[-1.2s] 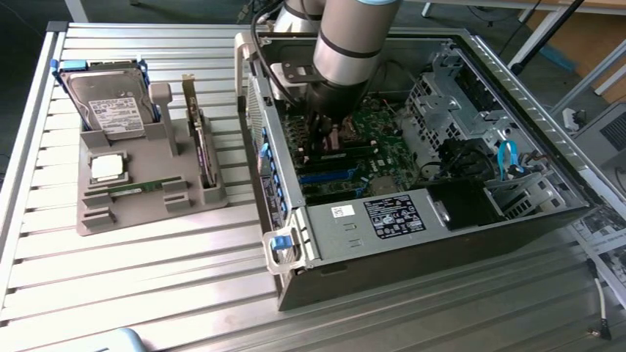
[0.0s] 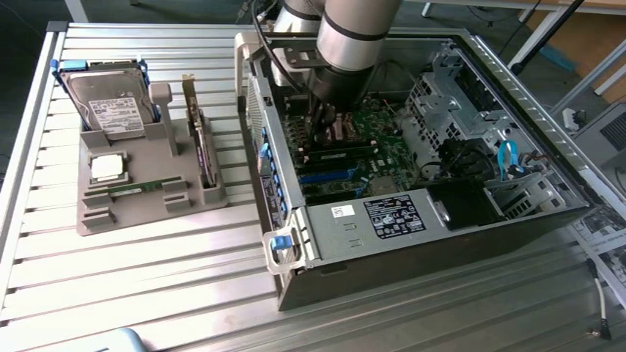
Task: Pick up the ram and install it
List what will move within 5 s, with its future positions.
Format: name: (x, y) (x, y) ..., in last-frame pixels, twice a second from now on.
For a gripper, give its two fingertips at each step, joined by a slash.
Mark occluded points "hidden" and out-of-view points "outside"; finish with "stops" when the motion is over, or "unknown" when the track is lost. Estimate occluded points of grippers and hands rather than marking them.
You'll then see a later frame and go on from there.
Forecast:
black robot gripper: (312, 140)/(312, 136) (313, 135)/(313, 131) (314, 131)/(314, 127) (314, 126)/(314, 122) (316, 121)/(316, 117) (317, 116)/(317, 112) (318, 112)/(318, 108) (319, 110)/(319, 106) (321, 110)/(321, 106) (330, 109)/(330, 105) (342, 109)/(341, 105)

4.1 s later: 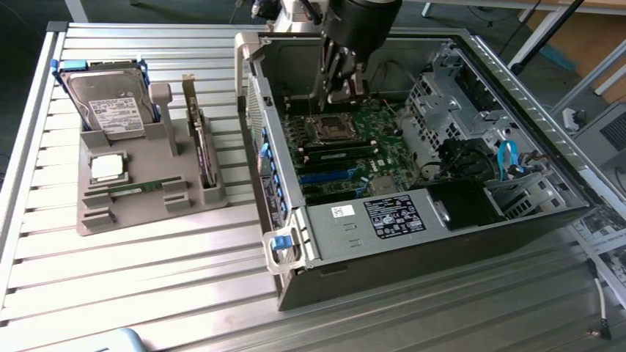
black robot gripper: (321, 110)/(321, 106) (333, 109)/(332, 105) (344, 109)/(344, 105) (356, 109)/(355, 105) (362, 109)/(361, 105) stops

